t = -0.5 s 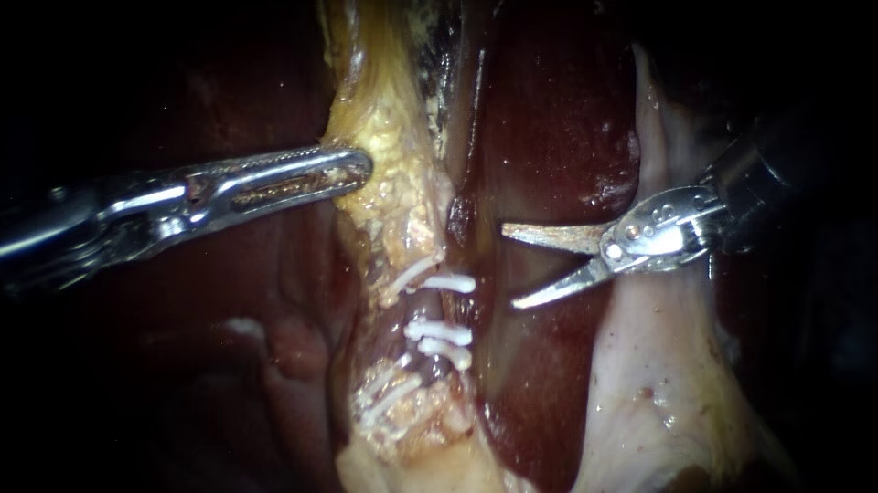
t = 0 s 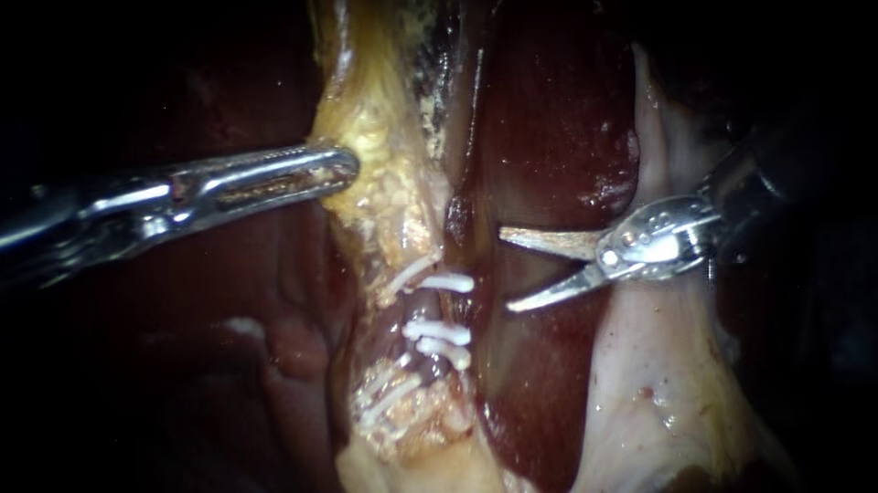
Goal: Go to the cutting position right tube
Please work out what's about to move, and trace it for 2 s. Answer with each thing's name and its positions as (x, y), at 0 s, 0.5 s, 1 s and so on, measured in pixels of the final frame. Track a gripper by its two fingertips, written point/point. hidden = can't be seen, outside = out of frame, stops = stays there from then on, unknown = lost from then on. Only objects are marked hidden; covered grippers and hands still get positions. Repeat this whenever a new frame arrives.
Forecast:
yellowish gallbladder with clipped tubes: (388, 182) (350, 167) stops
left gripper: (358, 160)/(354, 171) (267, 126)/(263, 138) stops
right gripper: (499, 233)/(508, 308) (464, 273)/(464, 335) (435, 292)/(431, 344) (422, 296)/(409, 341) (392, 309)/(398, 357)

